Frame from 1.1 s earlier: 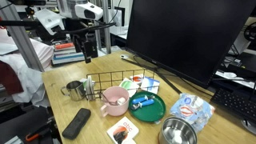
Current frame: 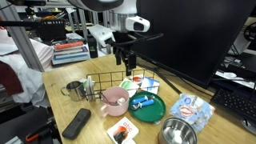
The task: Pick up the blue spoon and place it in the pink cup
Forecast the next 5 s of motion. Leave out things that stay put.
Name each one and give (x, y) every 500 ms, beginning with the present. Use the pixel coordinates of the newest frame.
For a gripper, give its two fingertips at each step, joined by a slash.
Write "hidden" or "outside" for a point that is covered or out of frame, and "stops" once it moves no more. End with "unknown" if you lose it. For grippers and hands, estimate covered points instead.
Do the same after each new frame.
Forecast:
blue-handled spoon: (143, 104) (143, 104) (143, 104) (143, 104) (143, 104) (143, 104) (143, 104) (144, 105) (145, 105) (144, 106) (150, 98)
black robot gripper: (129, 76)/(118, 64) (134, 84)/(124, 73) (138, 93)/(129, 81) (144, 101)/(135, 88) (149, 101)/(140, 89) (153, 106)/(145, 93) (156, 114)/(148, 100) (155, 111)/(151, 101) (155, 108)/(153, 103) (155, 107)/(153, 103) (161, 99)/(159, 95)

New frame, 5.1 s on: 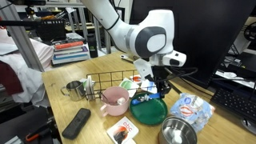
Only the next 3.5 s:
blue-handled spoon: (150, 97) (150, 83) (141, 79) (129, 80) (122, 86) (119, 96) (116, 102) (116, 102)
black robot gripper: (162, 98)/(160, 94) (163, 83)/(161, 79) (155, 77)/(152, 73) (143, 76)/(141, 73) (135, 83)/(133, 79) (129, 93)/(130, 90) (126, 98)/(132, 98) (129, 95)/(131, 85)

